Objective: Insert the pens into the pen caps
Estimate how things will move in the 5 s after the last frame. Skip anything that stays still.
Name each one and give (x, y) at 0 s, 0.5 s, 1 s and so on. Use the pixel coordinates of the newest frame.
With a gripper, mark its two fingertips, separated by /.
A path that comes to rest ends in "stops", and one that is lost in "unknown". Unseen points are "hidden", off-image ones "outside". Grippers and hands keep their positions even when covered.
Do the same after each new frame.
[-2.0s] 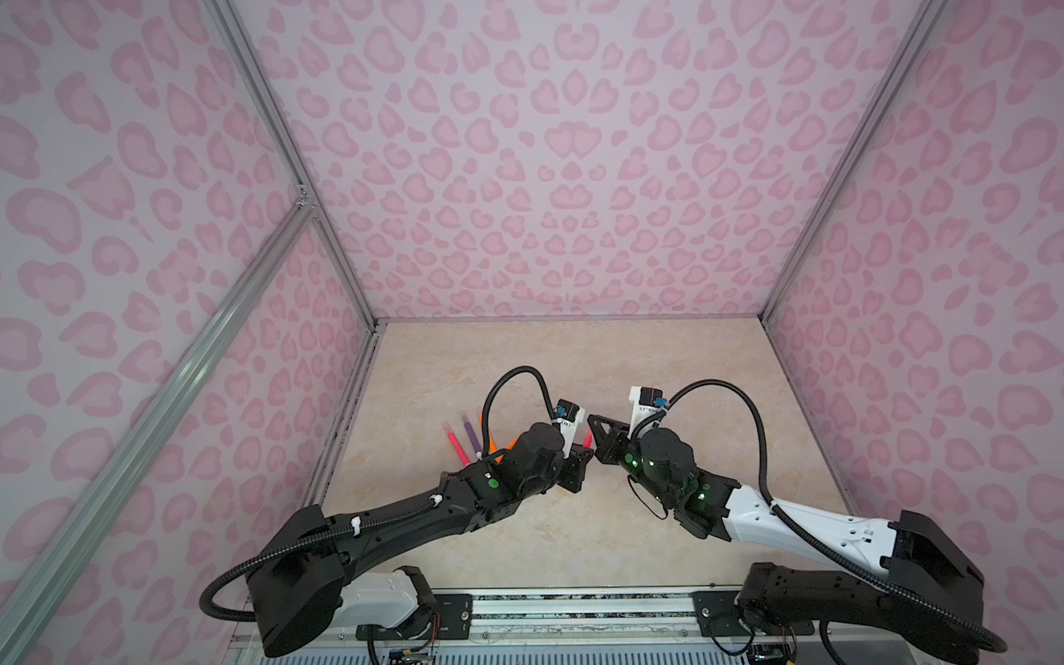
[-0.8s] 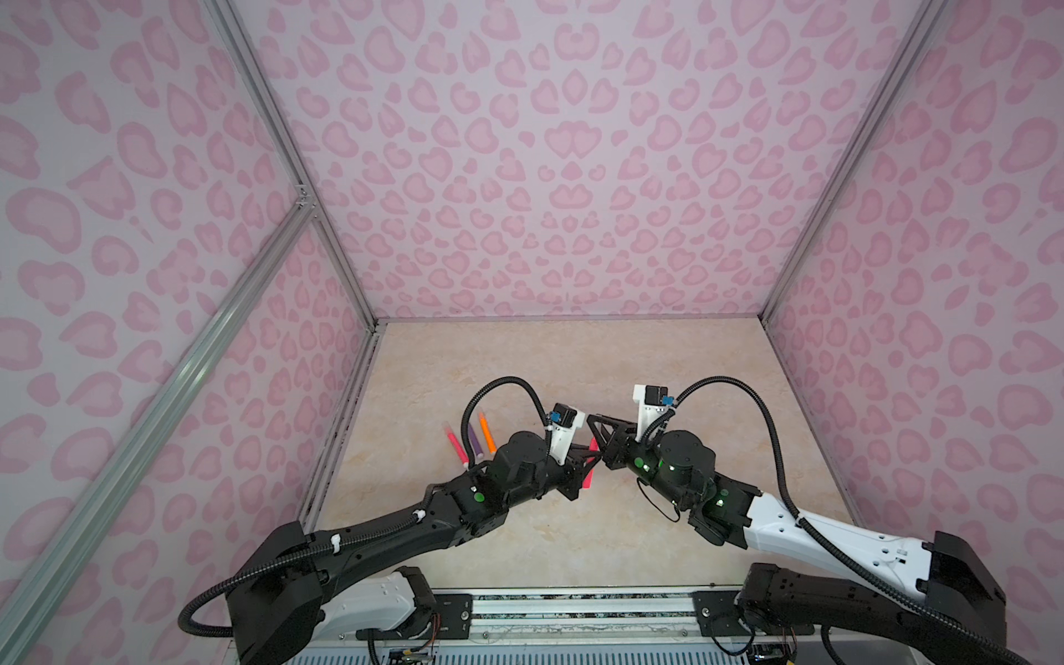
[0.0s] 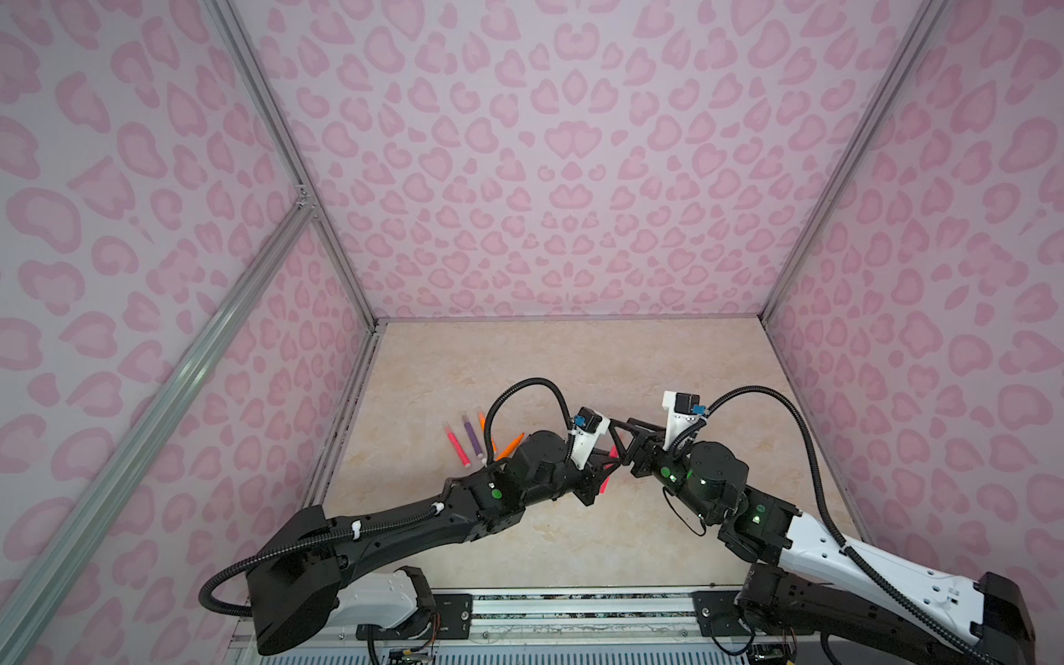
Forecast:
pink pen: (609, 469) (622, 470) (620, 469) (613, 466) (601, 476) (595, 489) (587, 491) (589, 493) (590, 500) hidden hidden
robot's left gripper: (616, 459)/(620, 462) (627, 465)/(631, 469) (624, 465)/(628, 468) (614, 459)/(618, 463) (601, 470)/(605, 474) (595, 482)/(599, 486) (587, 484)/(591, 488) (590, 489)/(594, 492) (596, 481)/(600, 484) (518, 417)/(523, 417) (495, 417)/(500, 416)
robot's right gripper: (610, 421)/(627, 421) (628, 420)/(643, 421) (623, 424)/(630, 424) (614, 420)/(617, 421) (604, 439)/(607, 439) (597, 453)/(600, 453) (591, 457)/(596, 457) (592, 462)/(596, 462) (599, 455)/(605, 455) (678, 410)/(691, 417) (715, 418)/(732, 430)

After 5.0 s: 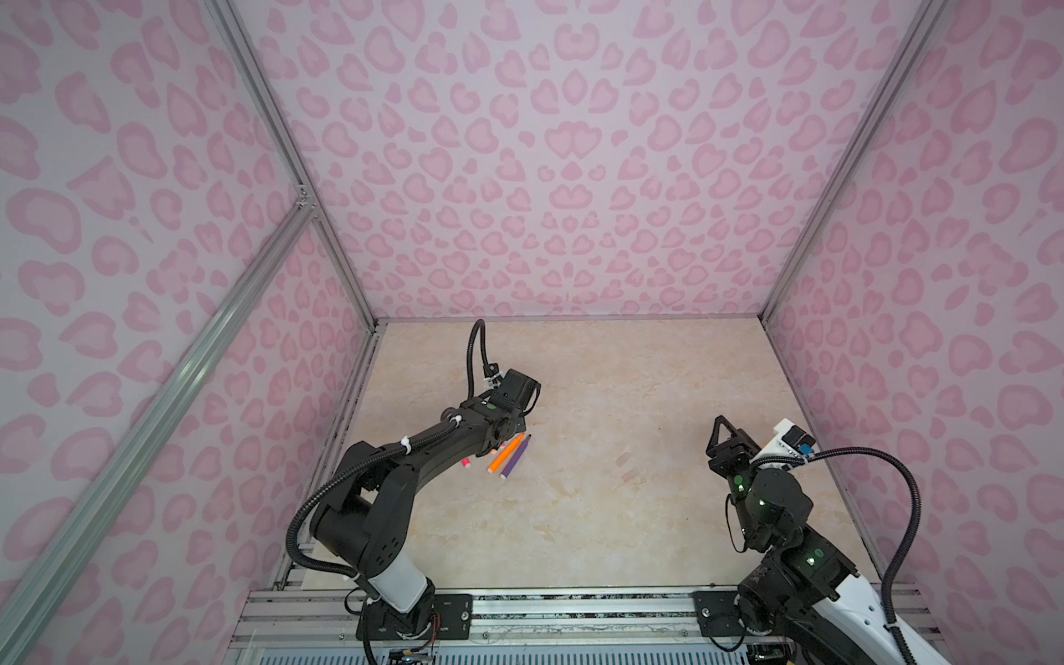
robot's left gripper: (495, 416)/(500, 416) (496, 420)/(501, 420) (502, 426)/(506, 426) (500, 430)/(511, 428) (500, 434)/(512, 431) (518, 461)/(533, 461) (519, 460)/(534, 460) (517, 457)/(531, 458) (517, 460)/(531, 461) (515, 454)/(533, 456) (513, 452)/(532, 454)
robot's right gripper: (717, 418)/(734, 430) (682, 414)/(700, 424) (682, 416)/(700, 425) (688, 420)/(706, 429) (683, 417)/(702, 426) (671, 411)/(693, 420) (691, 411)/(718, 421) (706, 415)/(736, 428) (711, 413)/(741, 428) stops

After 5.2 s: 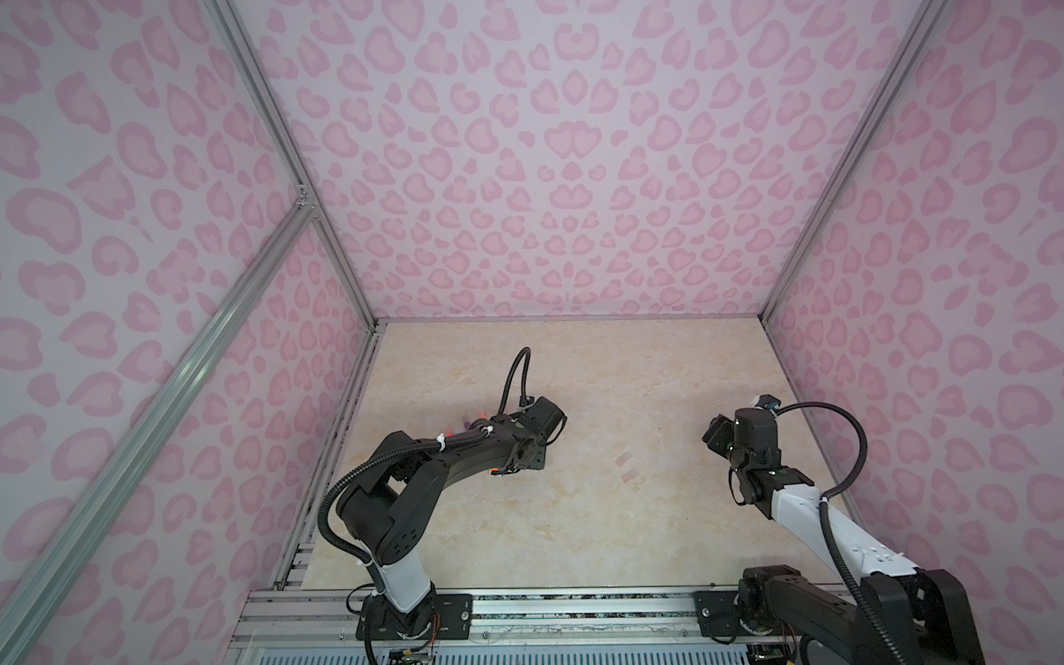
purple pen: hidden (519, 456) (529, 456) (553, 447) (586, 438) (599, 443) (599, 445) (595, 447) (591, 446) (590, 446) (570, 438)
robot's left gripper: (511, 452)/(531, 454) (518, 453)/(533, 455) (527, 457)/(532, 458) (556, 432)/(560, 432) (596, 439)/(600, 441) (600, 440)/(604, 442) (601, 443)/(605, 445) (595, 443)/(600, 446) (595, 444)/(600, 447) (593, 448)/(599, 451) (583, 442)/(587, 444)
robot's right gripper: (714, 421)/(742, 437) (714, 422)/(742, 439) (713, 423)/(741, 439) (684, 412)/(709, 425) (616, 416)/(636, 422) (600, 418)/(619, 422) (592, 418)/(602, 421) (589, 419)/(595, 421) (589, 421)/(592, 422) (585, 420)/(588, 421) (580, 419)/(593, 422)

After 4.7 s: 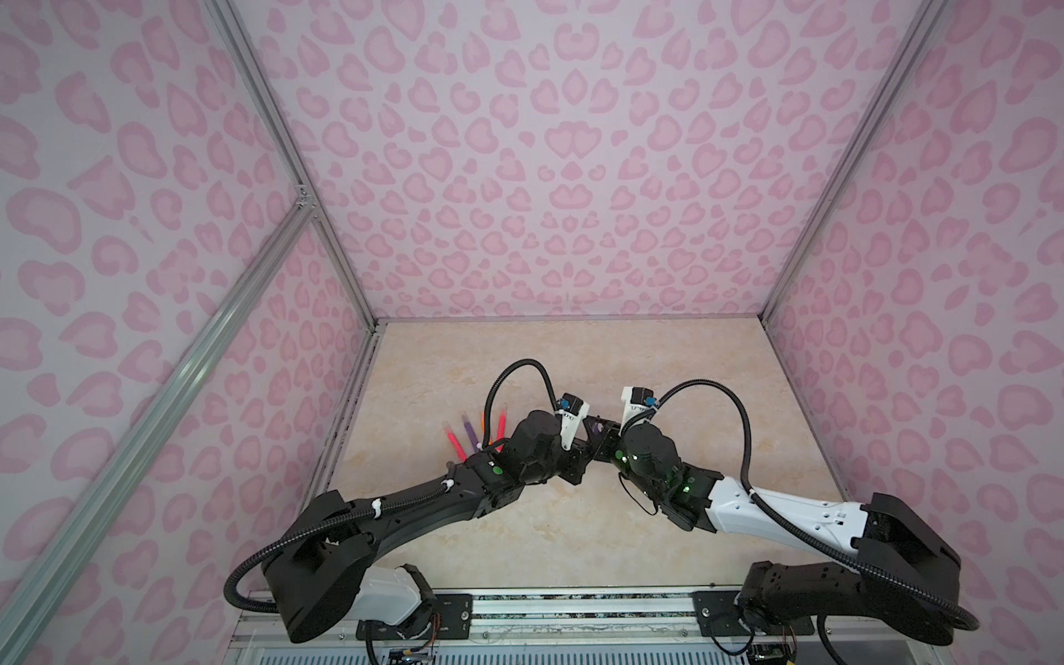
purple pen: (590, 446) (557, 432) (552, 425) (550, 422) (547, 419) (545, 419) (546, 420) (547, 421) (551, 423) (555, 425) (581, 436)
robot's left gripper: (595, 448)/(598, 450) (563, 435)/(568, 437) (550, 424)/(555, 425) (552, 421)/(557, 423) (549, 419)/(555, 421) (548, 421)/(553, 422) (548, 422)/(553, 424) (549, 423)/(554, 424) (552, 424)/(557, 425) (557, 426)/(562, 428) (587, 439)/(591, 441)
robot's right gripper: (584, 419)/(588, 420) (594, 419)/(611, 424) (650, 460)/(673, 468) (622, 457)/(643, 461) (623, 469)/(640, 472) (630, 473)/(645, 475) (632, 473)/(641, 475) (634, 474)/(639, 475) (641, 464)/(646, 465) (654, 403)/(659, 405) (648, 404)/(652, 407)

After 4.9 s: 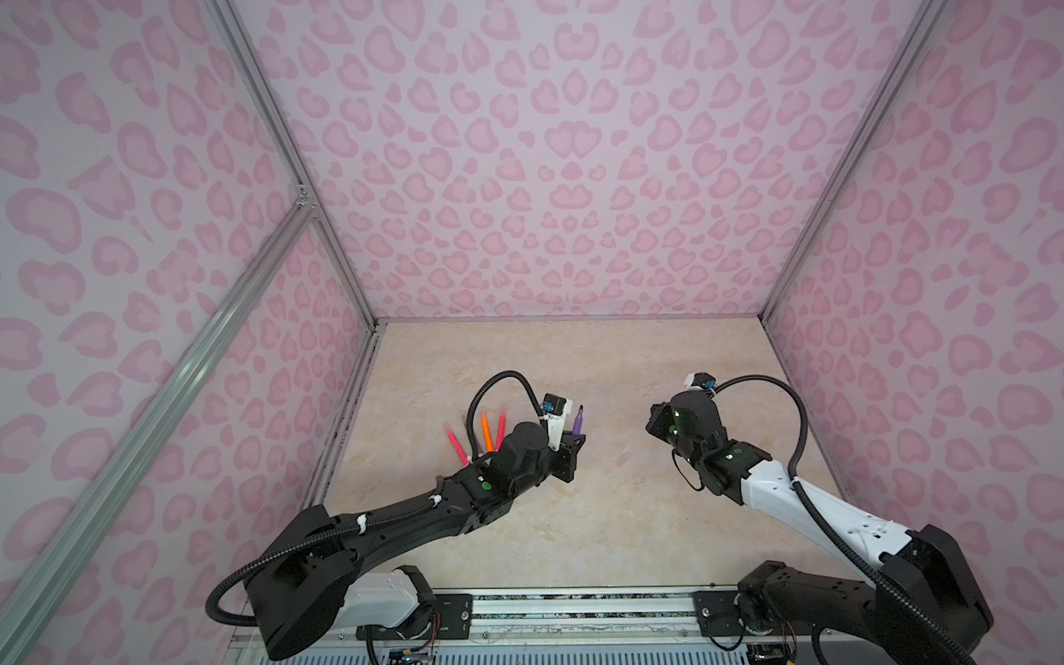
purple pen: (575, 432) (604, 449) (610, 454) (607, 451) (604, 449) (597, 450) (589, 455) (584, 457) stops
translucent pen cap: hidden hidden (622, 412) (615, 414) (611, 414) (602, 415) (592, 418) (588, 421) stops
robot's left gripper: (579, 435)/(584, 437) (609, 456)/(613, 458) (618, 462)/(622, 464) (614, 455)/(618, 457) (612, 455)/(616, 457) (605, 451)/(609, 453) (595, 452)/(599, 454) (590, 451)/(594, 453) stops
robot's right gripper: (653, 408)/(658, 410) (634, 407)/(638, 409) (620, 406)/(624, 407) (612, 407)/(616, 408) (610, 408)/(613, 408) (601, 410)/(604, 410) (589, 414)/(592, 414) (580, 412)/(583, 412) (575, 416)/(577, 415) (579, 424)/(582, 423) (578, 425)/(581, 423)

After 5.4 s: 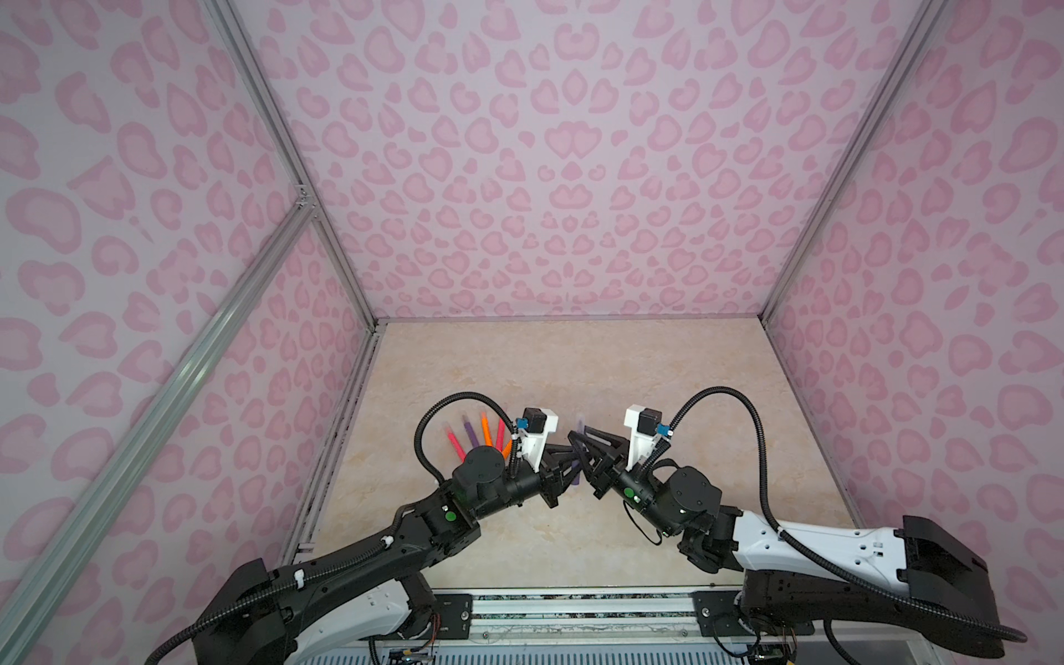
purple pen: (577, 459) (585, 446) hidden hidden hidden hidden (587, 475) (587, 484) (587, 495) (583, 488) (583, 487)
robot's left gripper: (587, 451)/(590, 454) (594, 443)/(598, 445) (614, 456)/(619, 460) (613, 456)/(618, 460) (610, 453)/(615, 457) (592, 454)/(597, 458) (589, 473)/(593, 476) (595, 482)/(598, 485) stops
robot's right gripper: (570, 434)/(578, 429) (605, 423)/(624, 418) (624, 414)/(642, 415) (615, 414)/(628, 415) (609, 414)/(613, 414) (586, 420)/(590, 420) (583, 439)/(587, 439) (584, 446)/(588, 446) (582, 451)/(586, 450) (589, 453)/(594, 454) (592, 456)/(596, 457)

